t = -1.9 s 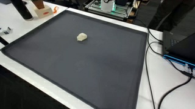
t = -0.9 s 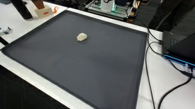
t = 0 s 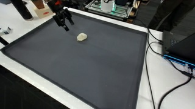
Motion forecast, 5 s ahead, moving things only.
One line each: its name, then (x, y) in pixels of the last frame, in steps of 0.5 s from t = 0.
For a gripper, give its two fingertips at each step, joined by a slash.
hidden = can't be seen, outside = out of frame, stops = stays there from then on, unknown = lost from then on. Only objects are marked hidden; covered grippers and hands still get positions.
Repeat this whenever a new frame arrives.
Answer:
gripper: (73, 25)/(69, 31) (74, 30)/(71, 36) (72, 30)/(73, 37) (71, 31)/(77, 39) (73, 32)/(83, 41) (70, 33)/(82, 41) (70, 33)/(82, 41) (77, 39)/(89, 45) (78, 35)/(90, 40) (80, 33)/(92, 38) (80, 34)/(92, 37)

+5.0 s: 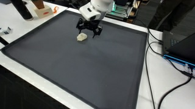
gripper: (80, 34)/(92, 37) (78, 34)/(91, 37) (77, 35)/(89, 38) (79, 35)/(89, 37) (76, 33)/(85, 35) (77, 32)/(84, 34) (78, 31)/(84, 34) (79, 27)/(84, 31) (78, 23)/(85, 29) stops

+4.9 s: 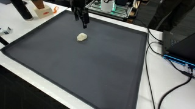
gripper: (77, 21)/(85, 28) (79, 26)/(85, 34) (80, 30)/(86, 37) (80, 33)/(84, 38) (82, 36)/(83, 37) (82, 36)/(82, 37) (80, 34)/(83, 38) (79, 31)/(84, 38) (77, 24)/(84, 31) (74, 16)/(80, 19) (75, 18)/(76, 17)

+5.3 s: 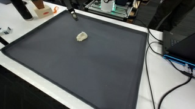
gripper: (77, 21)/(77, 19) (80, 25)/(78, 26) (80, 27)/(76, 29) (78, 28)/(73, 32) (76, 29)/(73, 36) (74, 31)/(74, 40) (73, 32)/(78, 42) (73, 33)/(81, 43) (74, 34)/(84, 43) (76, 37)/(88, 43) (78, 36)/(90, 41)

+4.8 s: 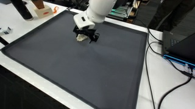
gripper: (77, 37)/(89, 42) (78, 35)/(91, 38) (80, 33)/(92, 35) (81, 31)/(93, 31) (81, 26)/(93, 25) (76, 18)/(90, 16) (74, 15)/(88, 12) (75, 19)/(89, 16) (77, 30)/(89, 26) (77, 35)/(89, 32) (78, 38)/(88, 35)

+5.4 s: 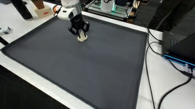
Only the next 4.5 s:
gripper: (80, 38)/(85, 37) (82, 38)/(84, 37) (80, 39)/(87, 36) (77, 38)/(89, 34) (77, 32)/(89, 28) (71, 25)/(83, 19) (71, 24)/(79, 18) (73, 27)/(78, 22) (75, 30)/(78, 25) (75, 31)/(77, 28)

